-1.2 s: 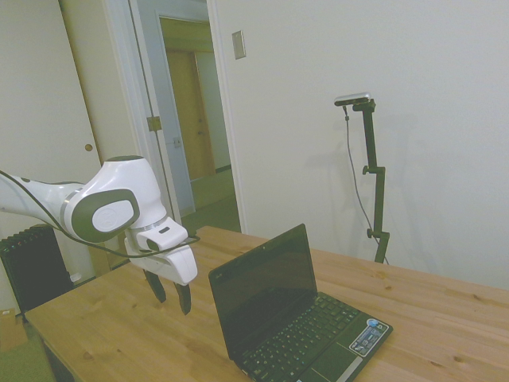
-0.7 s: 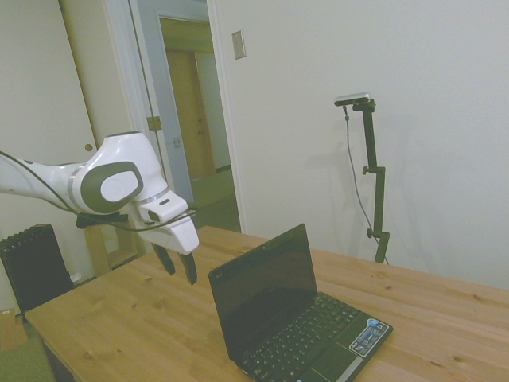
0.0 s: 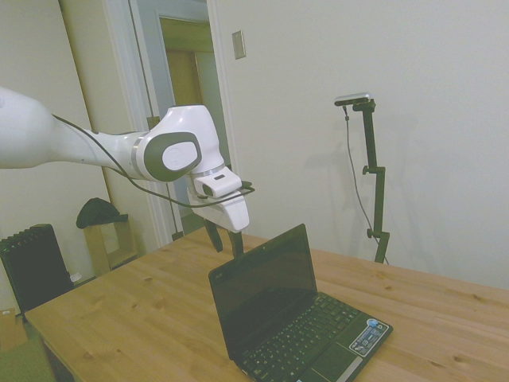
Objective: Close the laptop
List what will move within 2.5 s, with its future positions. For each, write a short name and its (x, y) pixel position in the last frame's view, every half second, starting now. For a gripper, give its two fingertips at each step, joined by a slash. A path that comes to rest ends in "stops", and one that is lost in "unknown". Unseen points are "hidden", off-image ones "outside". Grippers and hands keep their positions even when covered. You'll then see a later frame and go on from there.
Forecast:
black laptop: (293, 315) (293, 315) (293, 315) (293, 315) (298, 320) (313, 337)
gripper: (239, 261)/(221, 250) (245, 261)/(228, 252) (243, 259)/(234, 254) (241, 258)/(239, 257) (259, 270)/(259, 270) (300, 327)/(300, 327)

